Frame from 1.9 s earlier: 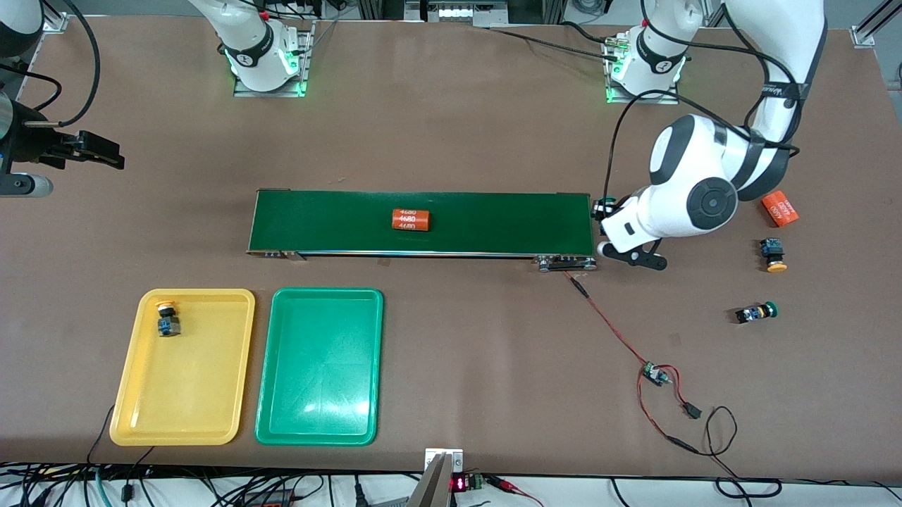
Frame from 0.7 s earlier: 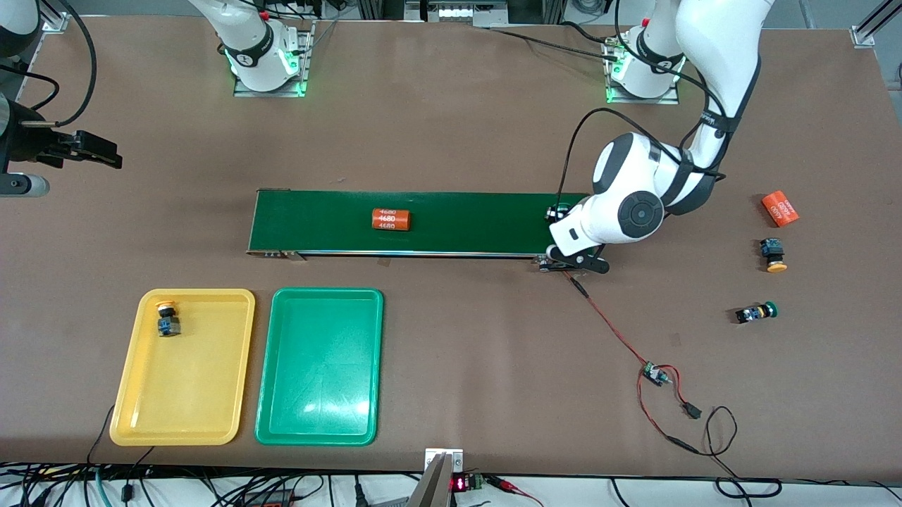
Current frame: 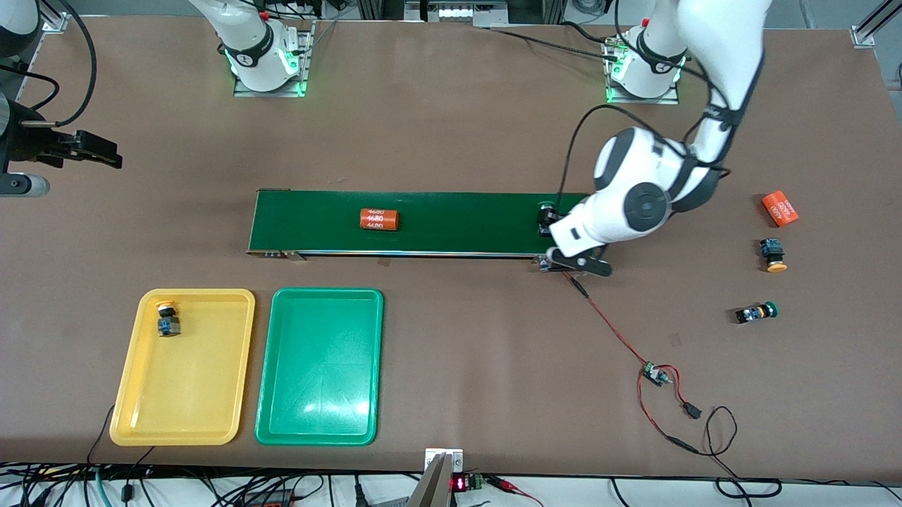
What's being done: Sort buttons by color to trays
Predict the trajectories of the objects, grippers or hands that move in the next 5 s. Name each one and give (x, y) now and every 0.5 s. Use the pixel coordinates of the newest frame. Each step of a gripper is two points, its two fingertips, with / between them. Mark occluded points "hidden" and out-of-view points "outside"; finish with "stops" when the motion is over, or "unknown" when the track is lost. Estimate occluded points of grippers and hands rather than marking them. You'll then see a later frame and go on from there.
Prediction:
orange cylinder: (379, 220) (369, 220) (360, 219) (352, 218) (343, 218) (334, 218) (326, 218) (317, 218) (309, 218) (300, 218) (291, 218)
green push button: (547, 218) (538, 218) (529, 218) (520, 218) (512, 218) (504, 218) (495, 218) (486, 218) (478, 218) (469, 218) (460, 218)
green push button: (755, 313) (755, 313) (755, 313) (755, 313) (755, 313) (756, 313) (757, 316) (758, 324) (758, 335) stops
robot's left gripper: (545, 224)/(579, 234) (633, 249)/(670, 252) (677, 254)/(719, 259) (711, 262)/(750, 275) (728, 270)/(755, 301) (746, 276)/(765, 312) (738, 284)/(750, 320) (741, 293)/(754, 330) (747, 296)/(761, 334) (745, 294)/(752, 333) (745, 293)/(747, 331)
robot's right gripper: (64, 162)/(118, 163) (64, 162)/(117, 163) (64, 163)/(118, 163) (63, 162)/(116, 163) (63, 162)/(116, 163) (70, 164)/(122, 165) (74, 174)/(125, 175) (120, 184)/(167, 182) (197, 200)/(242, 202) (255, 207)/(298, 209) (287, 199)/(329, 201)

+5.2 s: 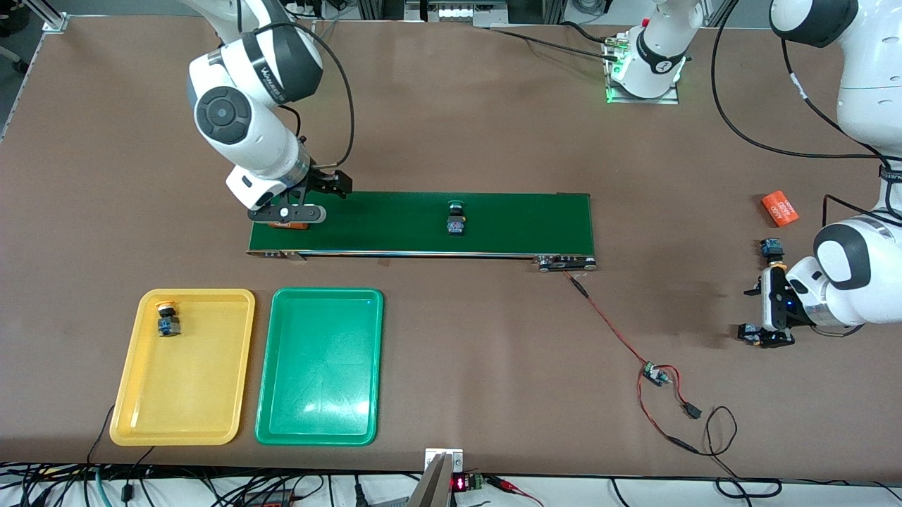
orange cylinder: (287, 218) (278, 218) (269, 218) (261, 219) (251, 224) (235, 229) (226, 224) (220, 220) stops
green push button: (455, 218) (447, 218) (438, 218) (430, 218) (422, 218) (413, 217) (406, 215) (400, 214) (398, 213) (388, 215) (349, 231)
green push button: (758, 335) (758, 335) (758, 335) (758, 335) (758, 335) (760, 331) (763, 331) (768, 329) (766, 321) (737, 314) (712, 305)
robot's left gripper: (747, 296)/(748, 333) (750, 301)/(749, 339) (753, 308)/(753, 345) (750, 310)/(750, 346) (751, 311)/(751, 345) (745, 319)/(745, 338) (747, 322)/(747, 338) (754, 320)/(754, 337) (755, 310)/(756, 327) (718, 306)/(722, 325) (697, 298)/(704, 315)
robot's right gripper: (299, 195)/(341, 195) (316, 200)/(358, 200) (339, 203)/(379, 206) (356, 206)/(395, 209) (370, 209)/(408, 213) (368, 211)/(406, 215) (367, 212)/(405, 216) (369, 215)/(406, 219) (370, 218)/(403, 221) (376, 223)/(393, 224) (325, 239)/(344, 240)

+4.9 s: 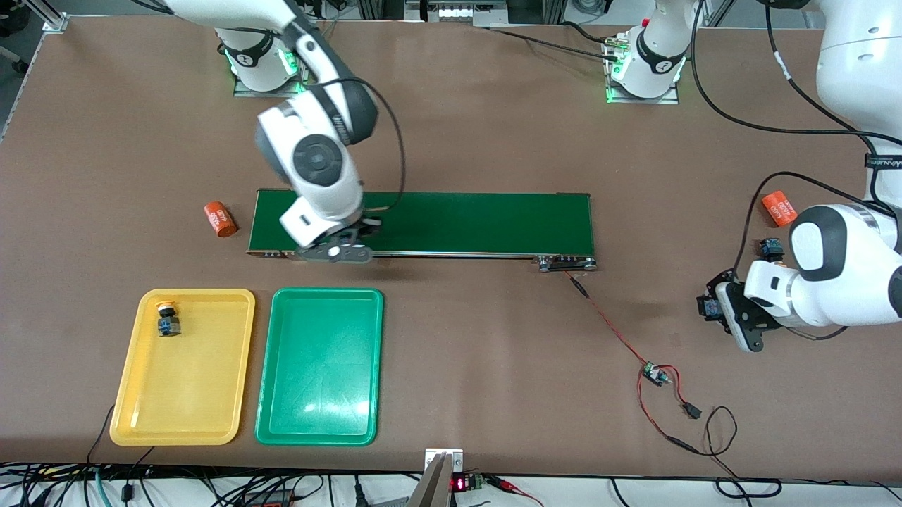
green push button: (358, 227) (295, 261) (292, 309) (302, 331) (309, 345) (311, 351) stops
green push button: (716, 307) (688, 289) (651, 251) (635, 235) (617, 225) (591, 221) (579, 222) (565, 225) (557, 226) (554, 227) (549, 227)
robot's left gripper: (700, 299)/(707, 317) (672, 289)/(683, 303) (635, 257)/(650, 266) (609, 248)/(626, 254) (607, 237)/(624, 241) (582, 235)/(599, 237) (568, 237)/(585, 237) (557, 239)/(574, 238) (552, 239)/(568, 238) (543, 243)/(578, 243) (603, 258)/(641, 254)
robot's right gripper: (338, 236)/(357, 237) (273, 269)/(293, 269) (285, 322)/(304, 320) (290, 352)/(309, 348) (298, 355)/(319, 350) (289, 348)/(327, 340) (272, 324)/(315, 316) (244, 288)/(291, 280) (213, 240)/(264, 234) (170, 210)/(223, 209) (169, 202)/(222, 201)

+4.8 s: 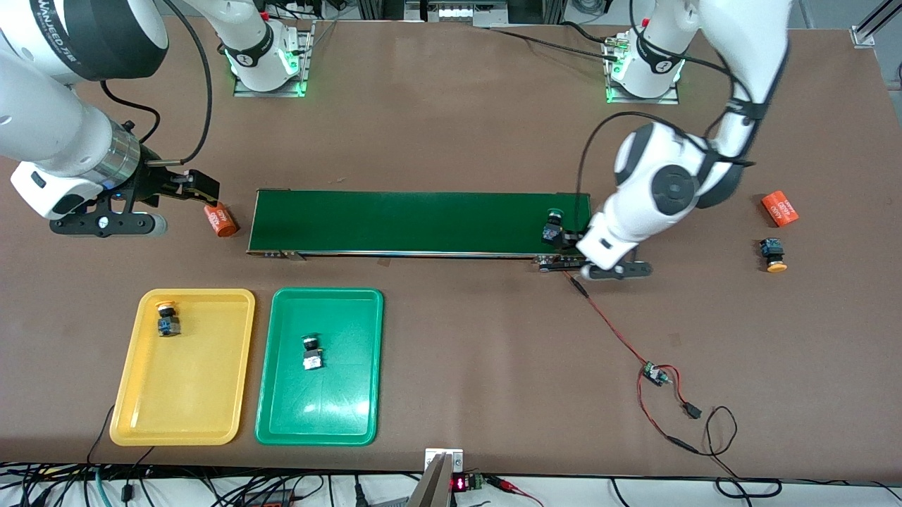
green push button: (552, 227) (544, 227) (536, 227) (528, 227) (520, 227) (512, 227) (504, 225) (496, 225) (487, 225) (478, 225) (469, 225)
orange cylinder: (779, 208) hidden (779, 208) (779, 208) (779, 208) (779, 208) (779, 208) (780, 207) (769, 212) (747, 222) (681, 229)
robot's left gripper: (561, 249)/(599, 247) (660, 259)/(696, 256) (728, 243)/(760, 240) (757, 209)/(784, 200) (772, 197)/(799, 188) (762, 205)/(790, 197) (767, 210)/(797, 202) (766, 211)/(789, 207) (771, 205)/(788, 205) (735, 218)/(753, 224) (677, 222)/(691, 238)
robot's right gripper: (159, 202)/(213, 202) (172, 202)/(224, 201) (173, 203)/(225, 202) (192, 214)/(242, 213) (233, 214)/(278, 216) (276, 200)/(320, 201) (307, 195)/(349, 198) (327, 193)/(367, 198) (334, 197)/(374, 202) stops

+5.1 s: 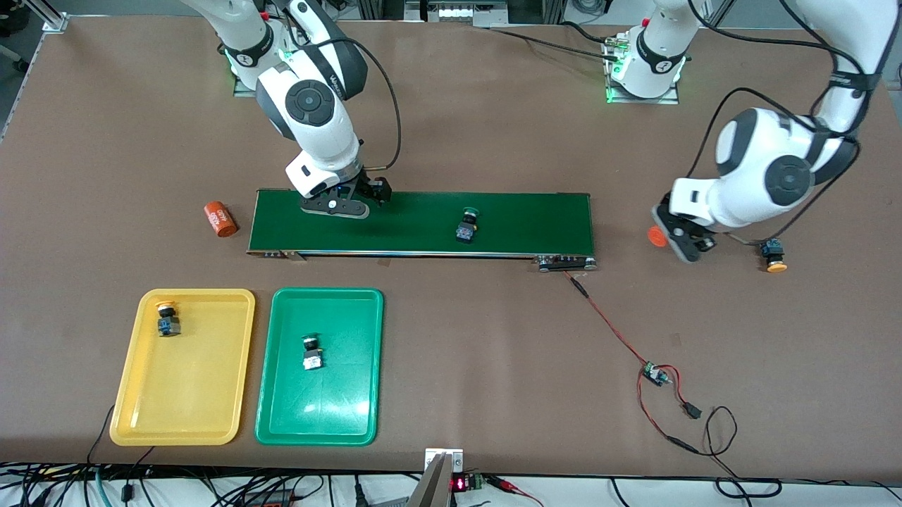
green push button: (467, 225) (459, 225) (451, 225) (443, 225) (434, 225) (425, 224) (416, 224) (408, 224) (399, 222) (394, 221) (389, 222)
orange cylinder: (661, 231) (599, 225) (568, 220) (561, 218) (556, 216) (548, 215) (541, 214) (532, 214) (523, 214) (515, 215) (506, 215)
robot's left gripper: (663, 221)/(675, 238) (606, 216)/(613, 235) (575, 212)/(576, 231) (569, 211)/(568, 230) (560, 208)/(559, 227) (566, 209)/(565, 245) (691, 247)/(703, 286) (768, 237)/(796, 270) (771, 235)/(809, 248) (759, 242)/(795, 248) (760, 249)/(796, 254)
robot's right gripper: (338, 199)/(377, 204) (340, 201)/(378, 206) (341, 205)/(380, 210) (341, 209)/(380, 212) (341, 209)/(380, 212) (342, 211)/(381, 214) (348, 217)/(387, 220) (364, 225)/(403, 227) (366, 226)/(405, 228) (367, 226)/(404, 228) (373, 229)/(396, 231)

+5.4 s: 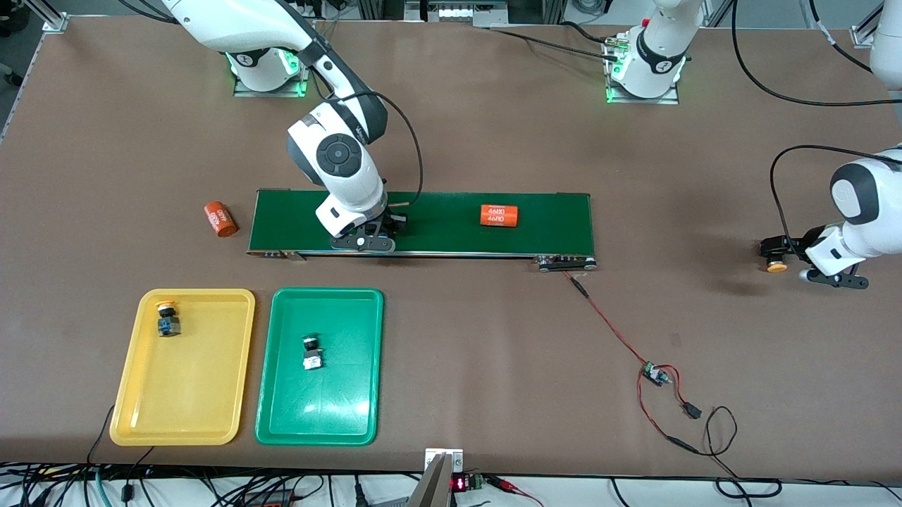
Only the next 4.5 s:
green push button: (385, 224) (333, 241) (326, 269) (339, 295) (352, 307) (356, 317) (351, 335) stops
orange cylinder: (499, 215) (489, 215) (479, 215) (471, 215) (461, 215) (452, 215) (444, 215) (435, 217) (428, 218) (423, 218)
yellow push button: (774, 255) (778, 256) (774, 252) (760, 231) (686, 217) (628, 214) (585, 219) (560, 220) (552, 219) (548, 220)
robot's left gripper: (764, 251)/(800, 256) (769, 252)/(790, 255) (767, 248)/(783, 251) (758, 223)/(774, 227) (677, 211)/(692, 216) (623, 208)/(638, 212) (574, 212)/(590, 217) (551, 213)/(567, 218) (545, 213)/(564, 219) (560, 225)/(597, 235)
robot's right gripper: (373, 234)/(390, 235) (316, 252)/(336, 252) (309, 282)/(330, 280) (324, 310)/(343, 308) (330, 327)/(349, 324) (340, 337)/(358, 333) (332, 338)/(364, 331) (323, 336)/(363, 328) (302, 317)/(344, 310) (279, 284)/(324, 279)

